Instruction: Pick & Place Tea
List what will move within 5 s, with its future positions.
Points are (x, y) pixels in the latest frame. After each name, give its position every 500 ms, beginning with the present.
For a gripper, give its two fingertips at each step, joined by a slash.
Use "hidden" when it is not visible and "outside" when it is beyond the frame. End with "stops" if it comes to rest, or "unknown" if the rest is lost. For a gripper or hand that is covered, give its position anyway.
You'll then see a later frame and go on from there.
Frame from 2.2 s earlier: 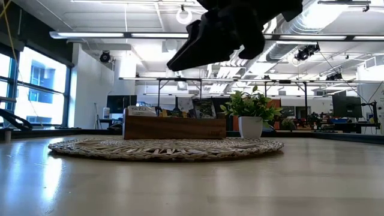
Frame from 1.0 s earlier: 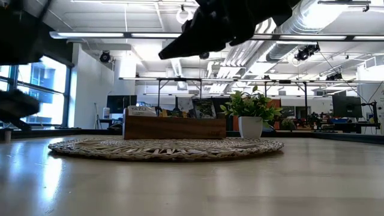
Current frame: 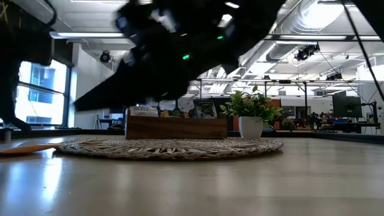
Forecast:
white and orange tea packet: (25, 149) (24, 149) (20, 147) (16, 141) (18, 151) (17, 151) (16, 150) (14, 149) (12, 149) (12, 150) (16, 148)
robot's left gripper: (13, 118)/(13, 118) (4, 147)/(4, 147) outside outside (4, 139)/(4, 135) outside outside outside outside/(1, 133) outside outside
robot's right gripper: (75, 105)/(75, 105) (50, 144)/(50, 143) (45, 143)/(46, 143) (45, 143)/(45, 143) (33, 129)/(33, 129) (38, 161)/(38, 161) (36, 136)/(36, 136) (40, 158)/(40, 158) (44, 163)/(44, 163) (44, 164)/(44, 164) (42, 159)/(43, 159)

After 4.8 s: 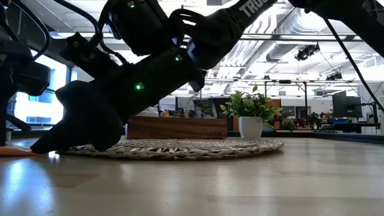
white and orange tea packet: (12, 151) (23, 145) (86, 87) (135, 84) (143, 94) (143, 104) (142, 111) stops
robot's left gripper: outside outside (72, 71)/(72, 71) (124, 75)/(124, 75) (133, 102)/(133, 102) (133, 104)/(134, 104) (127, 91)/(130, 92) (92, 46)/(95, 42) (101, 51)/(99, 45) (98, 48)/(96, 42) (98, 65)/(94, 59)
robot's right gripper: (44, 164)/(44, 164) (53, 119)/(55, 119) (137, 61)/(137, 62) (188, 86)/(188, 86) (207, 95)/(206, 97) (213, 106)/(213, 108) (205, 77)/(205, 79) (247, 35)/(246, 36) (290, 26)/(289, 27) (304, 29)/(302, 30) (302, 38)/(300, 39)

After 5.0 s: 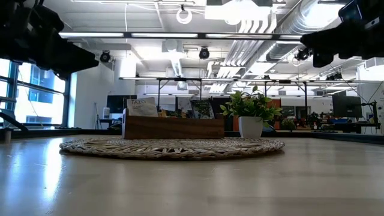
robot's right gripper: (302, 38)/(300, 39) (303, 52)/(301, 53) stops

